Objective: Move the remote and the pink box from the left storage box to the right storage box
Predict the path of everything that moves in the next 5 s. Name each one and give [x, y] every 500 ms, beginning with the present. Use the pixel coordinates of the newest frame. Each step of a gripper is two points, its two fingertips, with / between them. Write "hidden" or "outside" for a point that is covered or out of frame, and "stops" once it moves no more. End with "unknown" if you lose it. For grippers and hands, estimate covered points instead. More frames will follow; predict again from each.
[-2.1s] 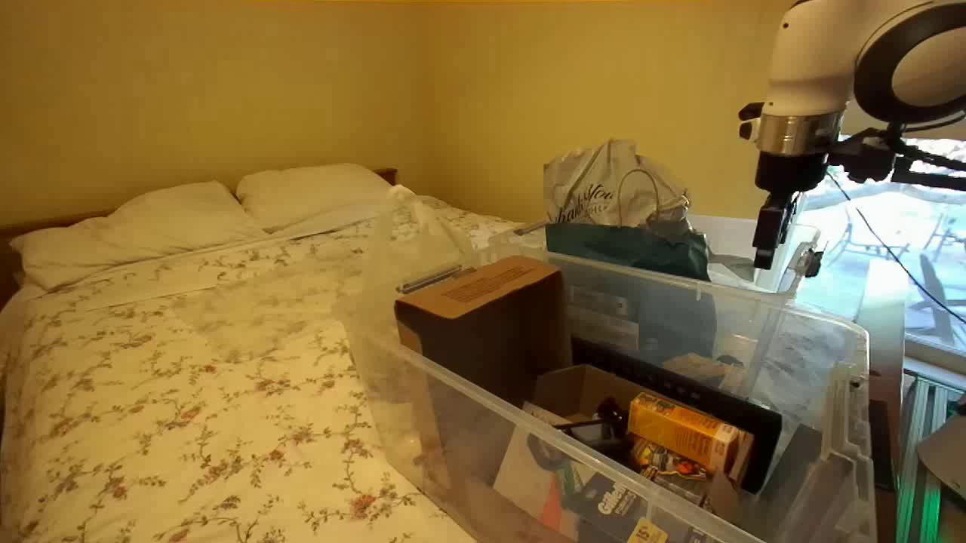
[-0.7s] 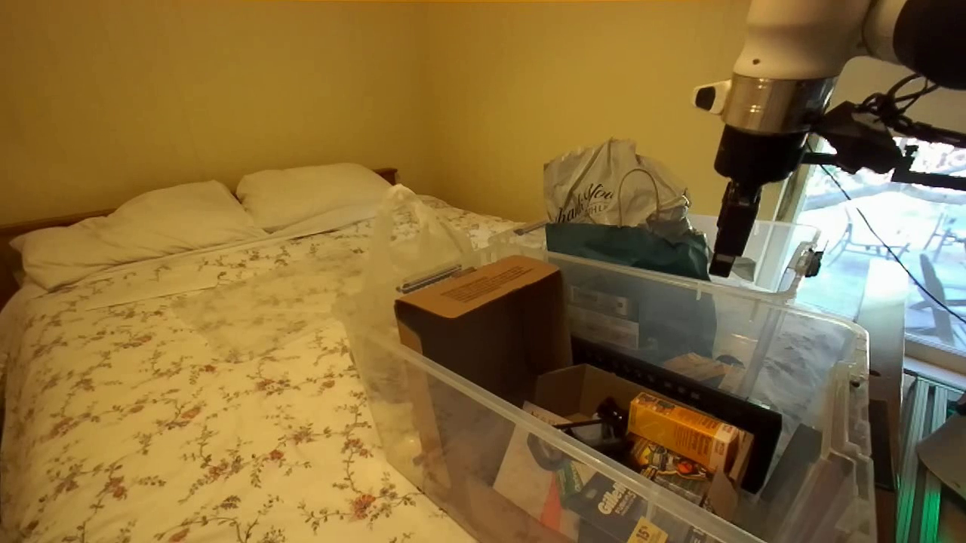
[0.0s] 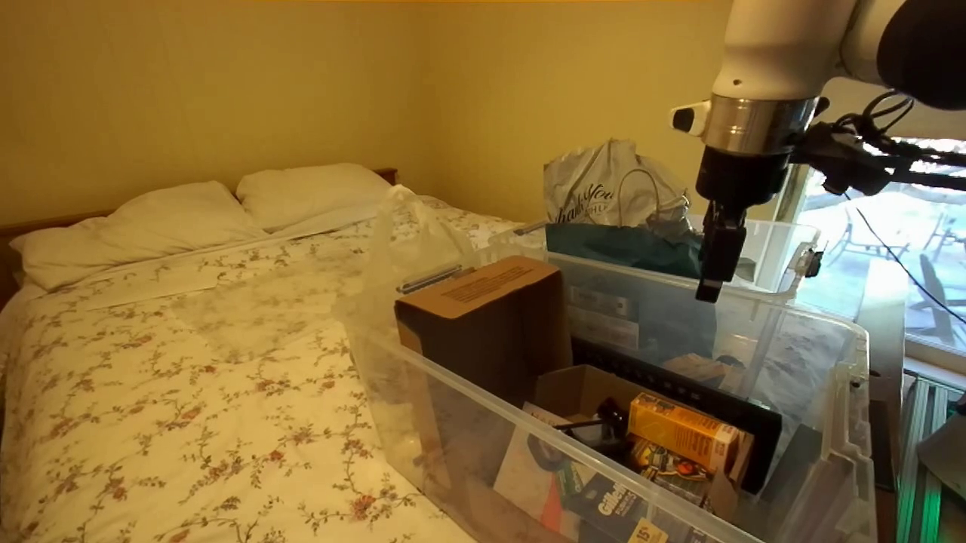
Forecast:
black remote: [590, 439] [590, 439] [590, 439] [590, 439] [590, 439] [590, 439] [590, 439] [586, 439] [578, 431] [586, 397] [610, 341]
gripper: [705, 259]/[703, 295] [641, 325]/[661, 372] [607, 333]/[633, 375] [582, 337]/[611, 383] [551, 379]/[589, 423] [549, 387]/[585, 428] [559, 416]/[596, 456] [550, 417]/[583, 454] [550, 424]/[573, 452] [557, 375]/[582, 407] [591, 323]/[617, 360]

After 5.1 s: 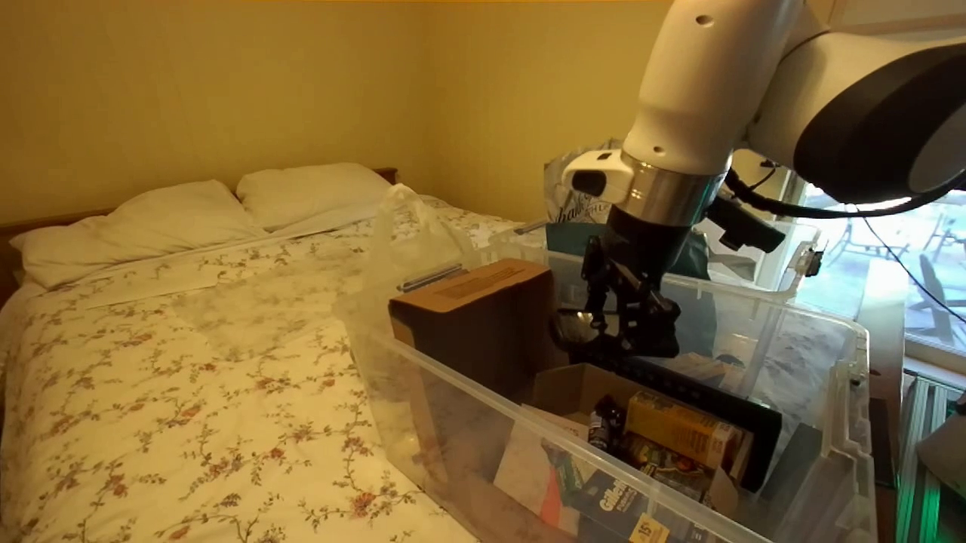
black remote: [613, 333] [656, 249] [714, 235] [721, 305] [706, 362] stops
gripper: [591, 317]/[615, 353] [639, 218]/[647, 246] [709, 215]/[708, 244] [741, 229]/[729, 269] [697, 215]/[688, 259] [639, 255]/[639, 301] [610, 319]/[612, 362] [650, 340]/[636, 386] [652, 393]/[630, 445] [655, 390]/[625, 438] [646, 395]/[618, 441]

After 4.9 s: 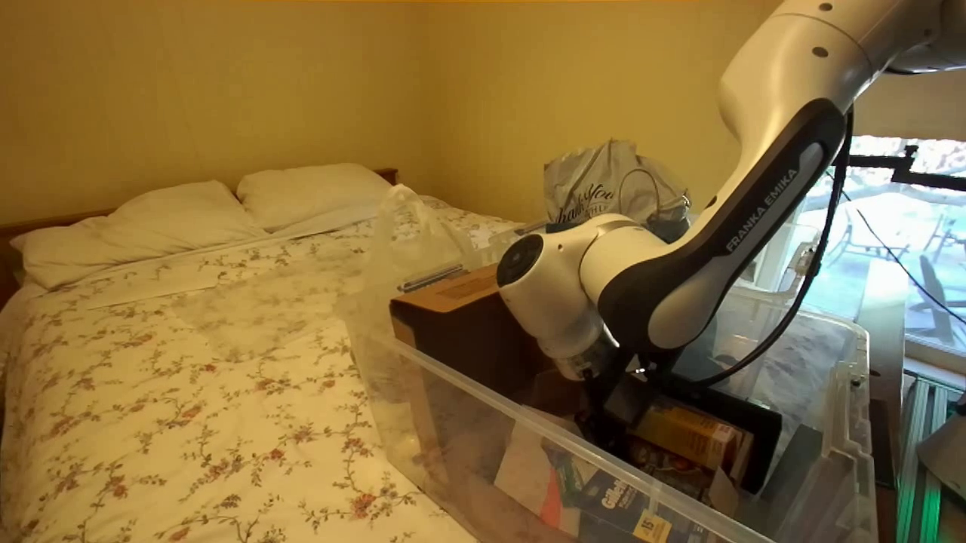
gripper: [647, 394]/[619, 441] [644, 398]/[621, 435] [633, 401]/[624, 415] [625, 404]/[624, 405] [608, 379]/[607, 379] [624, 355]/[607, 377] [657, 388]/[620, 433] [652, 417]/[616, 466] [700, 422]/[665, 472] [717, 417]/[682, 465] [708, 421]/[674, 465]

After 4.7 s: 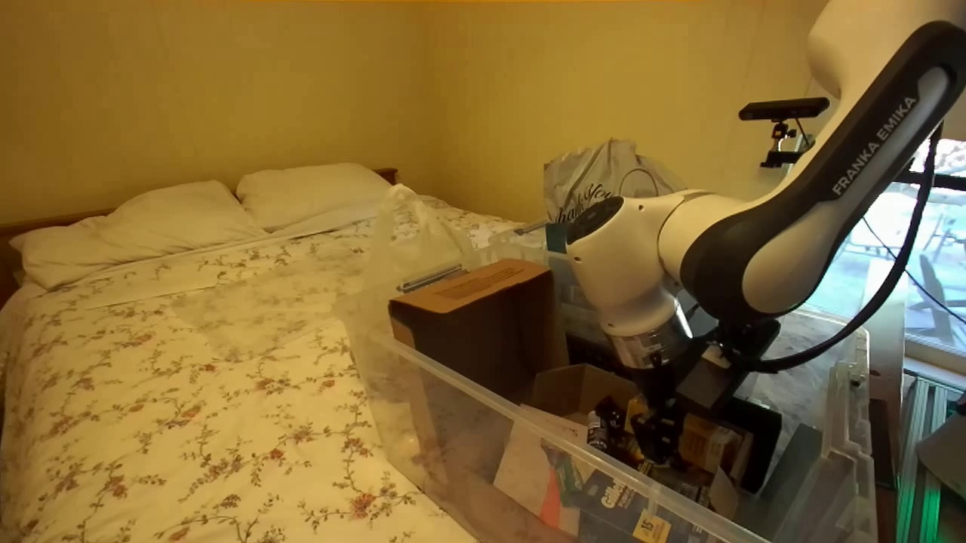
pink-orange box: [682, 430] [678, 431] [672, 435] [667, 440] [667, 437] [676, 391] [663, 316] [656, 281] [676, 295] [710, 330] [735, 356]
gripper: [713, 417]/[678, 464] [704, 423]/[671, 466] [705, 426]/[673, 468] [702, 460]/[681, 487] [702, 463]/[681, 483] [704, 419]/[676, 437] [683, 333]/[650, 343] [675, 298]/[641, 304] [676, 259]/[645, 260] [741, 279]/[709, 280] [778, 284]/[718, 281]

